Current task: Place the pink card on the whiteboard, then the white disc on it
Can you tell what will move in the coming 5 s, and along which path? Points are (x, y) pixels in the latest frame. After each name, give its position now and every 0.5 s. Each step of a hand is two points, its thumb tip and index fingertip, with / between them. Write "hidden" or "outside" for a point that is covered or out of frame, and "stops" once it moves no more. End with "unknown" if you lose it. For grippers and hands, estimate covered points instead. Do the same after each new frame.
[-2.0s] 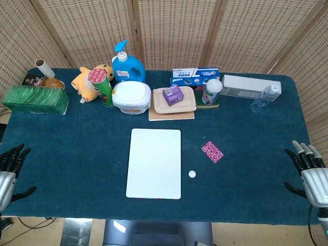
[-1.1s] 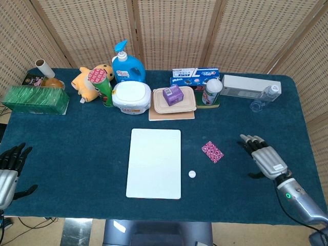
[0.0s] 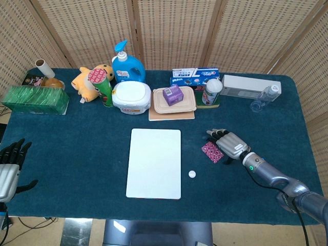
pink patterned card: (213, 152) (213, 152) (213, 152) (212, 152) (212, 152) (213, 153) (206, 151) (186, 150) (171, 154) (163, 157) (160, 157)
right robot hand: (223, 163)/(208, 139) (220, 161)/(203, 138) (219, 162)/(202, 139) (218, 162)/(202, 141) (217, 162)/(203, 143) (216, 163)/(205, 147) (208, 161)/(198, 145) (187, 160)/(178, 145) (172, 164)/(164, 148) (165, 168)/(155, 147) (171, 170)/(160, 144)

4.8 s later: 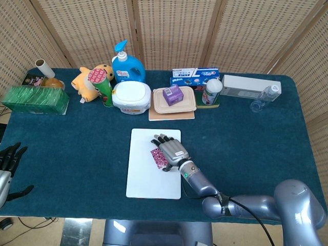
small white disc: (192, 174) (192, 174) (192, 174) (192, 174) (192, 174) (192, 174) (192, 174) (192, 174) (192, 175) (189, 173) (179, 167)
right robot hand: (163, 170)/(152, 141) (180, 171)/(170, 148) (190, 177)/(181, 157) (196, 181)/(189, 164) (196, 180)/(190, 166) (195, 180)/(191, 166) (195, 179)/(191, 168) (194, 179)/(191, 169) (194, 179)/(191, 170) (191, 177)/(188, 168) (180, 171)/(178, 161)

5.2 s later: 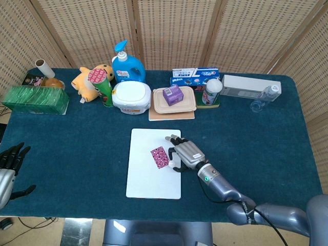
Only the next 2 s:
small white disc: (172, 164) (159, 159) (159, 155) stops
right robot hand: (174, 169)/(171, 159) (160, 163)/(158, 154) (161, 160)/(155, 144) (173, 161)/(162, 131) (236, 159)/(230, 125)

